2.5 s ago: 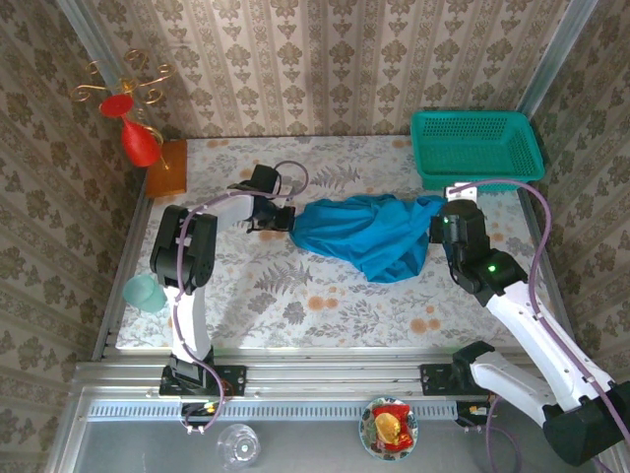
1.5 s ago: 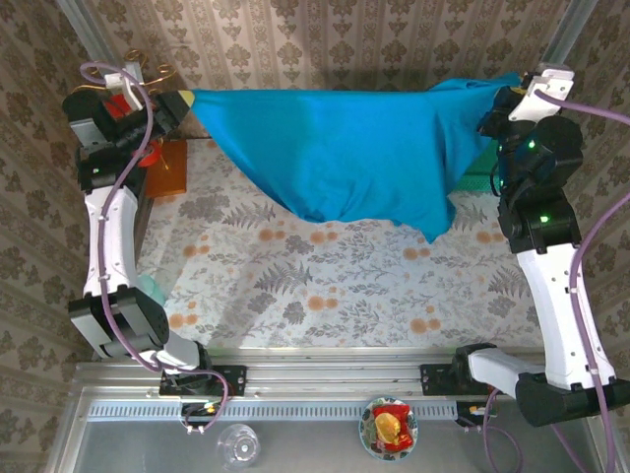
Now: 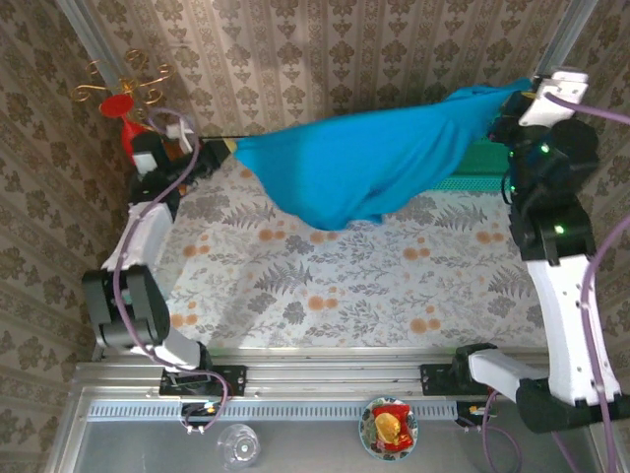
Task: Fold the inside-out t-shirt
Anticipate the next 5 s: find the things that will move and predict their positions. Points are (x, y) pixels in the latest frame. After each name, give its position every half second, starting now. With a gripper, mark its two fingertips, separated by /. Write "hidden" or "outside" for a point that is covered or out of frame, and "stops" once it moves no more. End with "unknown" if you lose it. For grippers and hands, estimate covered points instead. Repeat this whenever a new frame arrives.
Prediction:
blue t-shirt: (366, 158) (345, 166) (333, 177) (335, 191) (337, 205) (339, 218) (339, 218) (339, 218) (340, 217) (341, 214) (335, 221)
robot's left gripper: (234, 144)/(234, 143) (185, 95)/(186, 95) (168, 104)/(169, 104) (149, 92)/(150, 92) (202, 115)/(203, 114) (219, 132)/(231, 127) (236, 199)/(249, 196) (254, 256)/(265, 253) (270, 250)/(271, 249) (243, 211)/(243, 211) (218, 248)/(231, 245)
robot's right gripper: (527, 85)/(528, 85) (491, 108)/(492, 108) (516, 108)/(518, 108) (528, 81)/(529, 81) (427, 81)/(428, 81) (385, 105)/(407, 104) (364, 182)/(384, 182) (339, 261)/(358, 260) (354, 275)/(368, 275) (393, 266)/(393, 266) (402, 266)/(409, 268)

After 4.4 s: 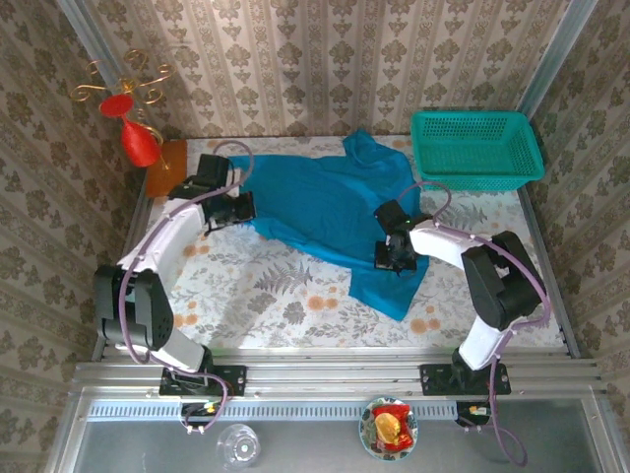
robot's left gripper: (252, 214)/(252, 214) (220, 243)/(230, 240) (224, 269)/(238, 264) (250, 238)/(251, 237) (305, 220)/(316, 222) (270, 221)/(283, 218) (287, 215)/(300, 211) (300, 206)/(308, 204) (310, 214)/(314, 214) (291, 201)/(291, 201) (234, 243)/(235, 243)
robot's right gripper: (387, 267)/(388, 267) (402, 267)/(406, 268) (379, 270)/(397, 272) (365, 283)/(385, 282) (371, 275)/(390, 275) (354, 262)/(372, 263) (349, 267)/(367, 267) (348, 268)/(367, 268) (348, 268)/(367, 268) (349, 272)/(368, 272) (378, 276)/(397, 277)

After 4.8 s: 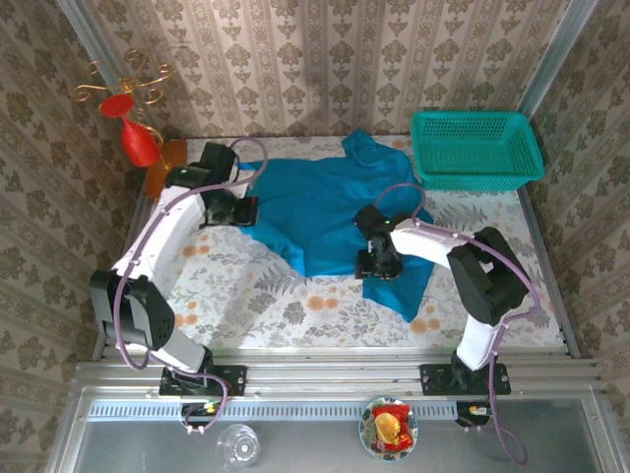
robot's left gripper: (253, 221)/(254, 221) (243, 253)/(245, 252) (256, 239)/(267, 236) (243, 266)/(257, 262) (257, 263)/(267, 258) (265, 272)/(270, 270) (246, 262)/(247, 261) (220, 259)/(220, 258) stops
robot's right gripper: (364, 277)/(383, 276) (384, 275)/(403, 276) (391, 273)/(411, 273) (386, 269)/(406, 269) (384, 268)/(404, 268) (384, 268)/(404, 268) (398, 271)/(419, 274) (433, 292)/(450, 302) (418, 295)/(428, 302) (419, 299)/(432, 306) (417, 311)/(430, 318)

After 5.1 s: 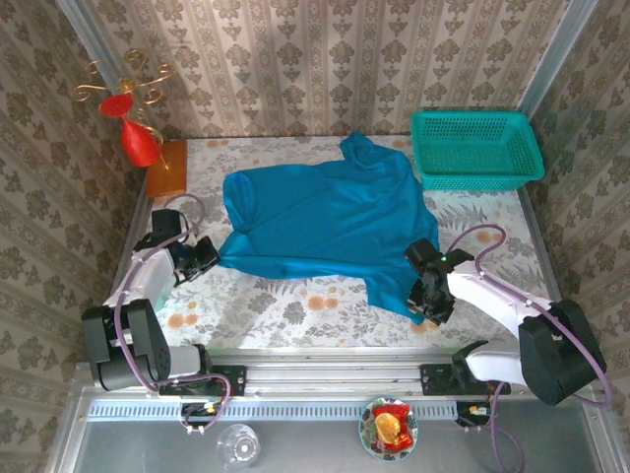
blue t-shirt: (335, 224) (334, 212) (333, 201) (334, 184) (338, 158) (339, 142) (332, 163) (321, 181) (303, 114) (308, 94) (315, 137)
robot's left gripper: (217, 260)/(218, 260) (216, 260)/(217, 260) (210, 237)/(211, 237) (203, 174)/(203, 174) (127, 68)/(128, 68) (125, 70)/(126, 70) (96, 77)/(97, 77) (97, 49)/(97, 49) (142, 38)/(142, 37) (151, 39)/(151, 39) (203, 196)/(203, 195)
robot's right gripper: (417, 311)/(430, 318) (418, 318)/(425, 323) (423, 266)/(424, 266) (541, 128)/(542, 129) (519, 98)/(520, 99) (566, 78)/(567, 79) (587, 97)/(588, 98) (560, 45)/(562, 46) (472, 3)/(473, 4) (476, 29)/(476, 29) (428, 198)/(429, 199)

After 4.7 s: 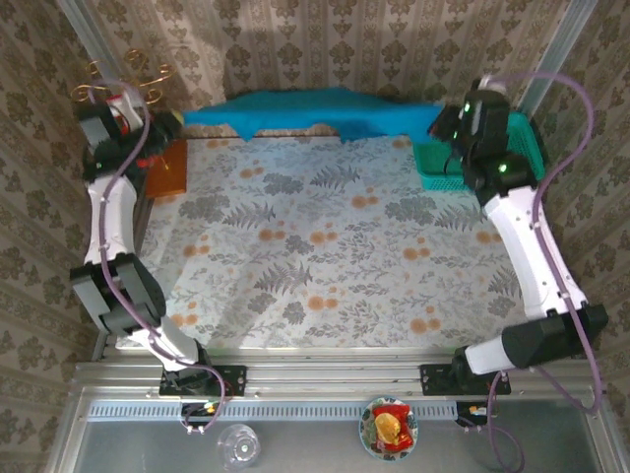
blue t-shirt: (313, 112) (316, 153) (319, 194) (321, 219) (321, 219) (322, 223) (324, 230) (326, 237) (327, 239) stops
robot's left gripper: (181, 117)/(181, 117) (208, 233)/(208, 233) (199, 259)/(200, 258) (198, 263)/(209, 253) (226, 257)/(236, 249) (220, 255)/(231, 246) (221, 246)/(231, 238) (221, 265)/(231, 257) (211, 256)/(221, 248) (241, 226)/(251, 220) (225, 235)/(234, 228)
robot's right gripper: (449, 110)/(450, 110) (418, 238)/(419, 239) (422, 275)/(423, 276) (403, 267)/(420, 272) (355, 287)/(377, 286) (340, 309)/(363, 309) (351, 289)/(382, 294) (371, 311)/(405, 321) (370, 283)/(402, 295) (388, 261)/(420, 273) (399, 273)/(430, 287)

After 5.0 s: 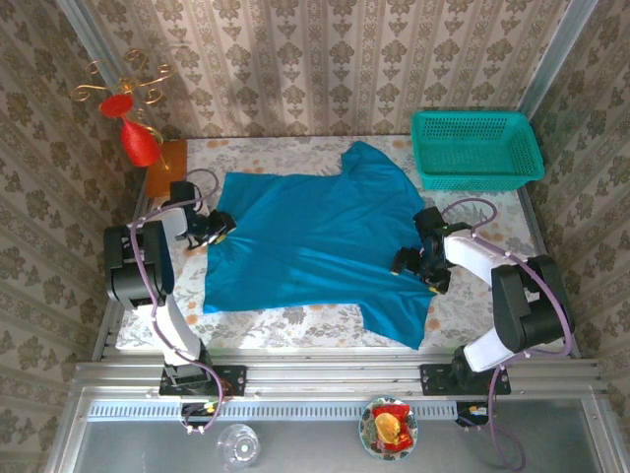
robot's left gripper: (225, 235)/(234, 228) (213, 183)/(223, 179) (224, 171)/(233, 169) (225, 176)/(233, 174) (224, 174)/(230, 172) (229, 174)/(229, 174) (221, 173)/(222, 173) (213, 170)/(213, 170) (210, 163)/(220, 160) (234, 223)/(245, 221) (232, 281)/(240, 278)
robot's right gripper: (398, 273)/(430, 287) (390, 259)/(421, 271) (377, 260)/(408, 269) (383, 276)/(414, 286) (389, 288)/(420, 299) (391, 289)/(422, 303) (392, 288)/(423, 304) (392, 287)/(422, 304) (381, 250)/(410, 264) (345, 180)/(368, 190) (343, 147)/(360, 158)

